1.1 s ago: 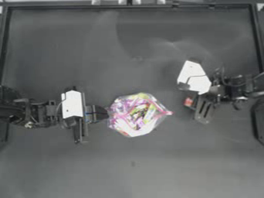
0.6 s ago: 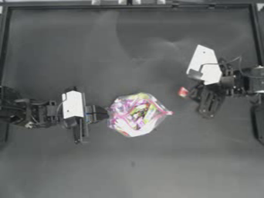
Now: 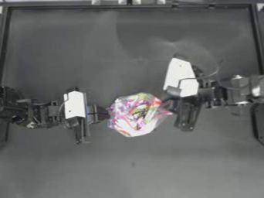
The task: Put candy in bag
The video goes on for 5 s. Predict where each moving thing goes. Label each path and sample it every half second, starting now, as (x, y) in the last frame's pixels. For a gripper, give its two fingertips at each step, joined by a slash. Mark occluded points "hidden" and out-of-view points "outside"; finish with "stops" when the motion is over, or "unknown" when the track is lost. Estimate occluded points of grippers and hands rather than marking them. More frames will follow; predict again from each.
red wrapped candy: (157, 103) (146, 109) (143, 111) (140, 113) (141, 114) (142, 113) (143, 112) (142, 112) (141, 112) (141, 112) (138, 112)
left gripper: (115, 112)/(115, 115) (115, 112)/(115, 115) (115, 112)/(115, 115) (115, 112)/(115, 115) (115, 112)/(115, 115) (115, 112)/(115, 115) (115, 112)/(115, 115) (115, 112)/(115, 114) (113, 110)/(113, 113) (110, 109)/(110, 111) (105, 108)/(105, 110)
right gripper: (158, 101)/(157, 106) (147, 106)/(145, 112) (144, 108)/(142, 114) (141, 110)/(140, 116) (138, 105)/(136, 124) (142, 103)/(139, 122) (153, 100)/(150, 120) (163, 98)/(160, 118) (168, 98)/(165, 118) (169, 98)/(166, 117) (170, 97)/(167, 117)

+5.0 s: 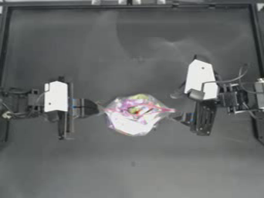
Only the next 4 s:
clear zip bag of candy with pink seal: (136, 115) (128, 115) (123, 115) stops
left gripper: (105, 108)/(105, 110) (95, 106)/(95, 109) (90, 105)/(90, 108) (92, 103)/(93, 113) (94, 98)/(95, 123) (86, 96)/(86, 123) (79, 91)/(79, 119) (73, 86)/(73, 115) (70, 84)/(69, 112)
right gripper: (170, 97)/(167, 117) (170, 97)/(167, 117) (170, 97)/(167, 117) (170, 97)/(167, 117) (170, 97)/(167, 117) (171, 92)/(168, 113) (176, 90)/(174, 112) (181, 88)/(180, 111) (184, 87)/(184, 110)

